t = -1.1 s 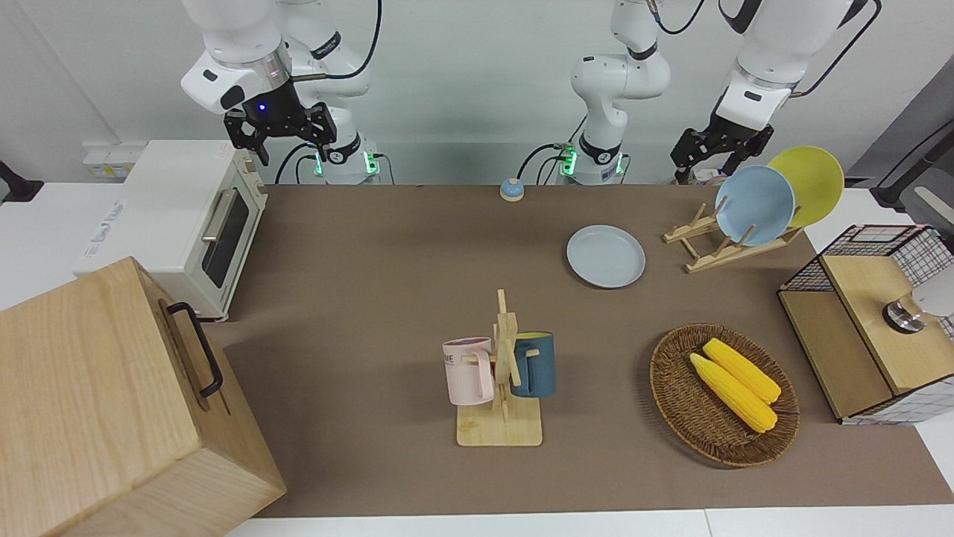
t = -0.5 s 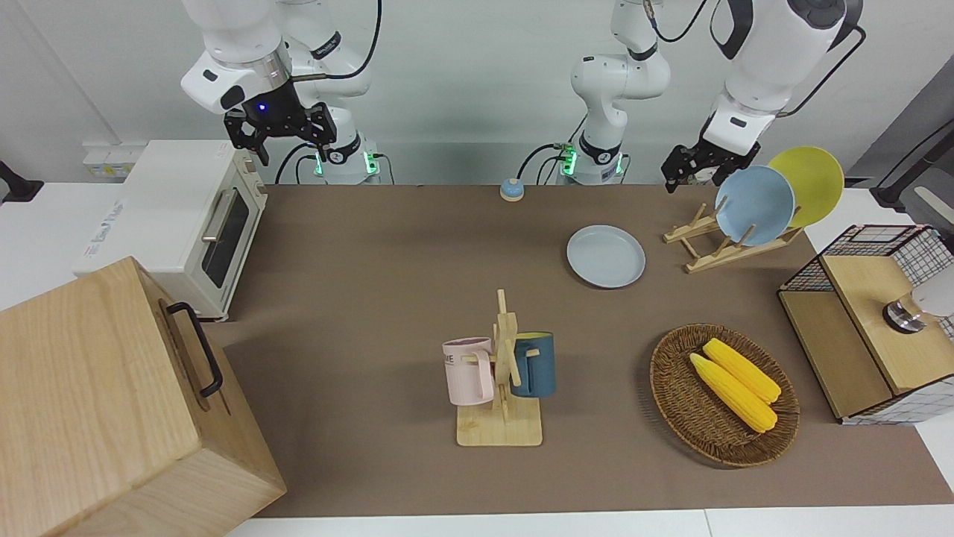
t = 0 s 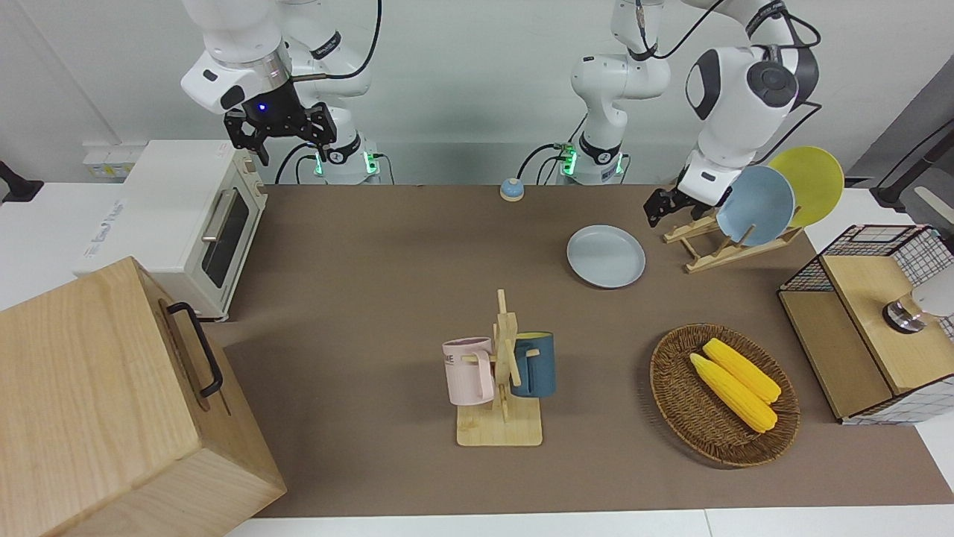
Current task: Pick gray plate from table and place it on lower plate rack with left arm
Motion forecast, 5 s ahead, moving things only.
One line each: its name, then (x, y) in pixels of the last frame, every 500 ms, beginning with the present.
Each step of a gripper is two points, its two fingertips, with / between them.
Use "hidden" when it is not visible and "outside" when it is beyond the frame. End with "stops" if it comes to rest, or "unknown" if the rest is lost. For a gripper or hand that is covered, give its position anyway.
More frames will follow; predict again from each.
gray plate: (605, 257) (605, 257) (605, 257) (605, 257) (608, 259) (634, 261) (669, 237) (695, 217) (718, 212) (714, 221) (711, 224)
right gripper: (651, 225)/(690, 222) (641, 236)/(666, 238) (630, 248)/(641, 254) (629, 248)/(637, 254) (631, 248)/(637, 255) (658, 237)/(664, 244) (688, 209)/(694, 215) (703, 189)/(709, 193) (718, 185)/(724, 188) (712, 194)/(719, 195) (707, 192)/(722, 193)

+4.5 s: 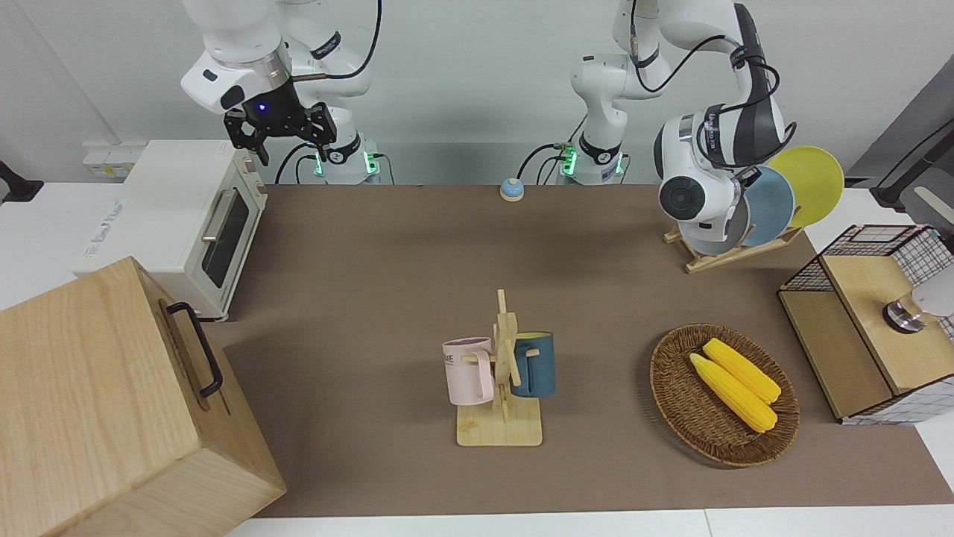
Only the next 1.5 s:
right gripper: (713, 194)/(718, 195) (708, 192)/(722, 193) (698, 194)/(720, 193) (656, 212)/(690, 206)

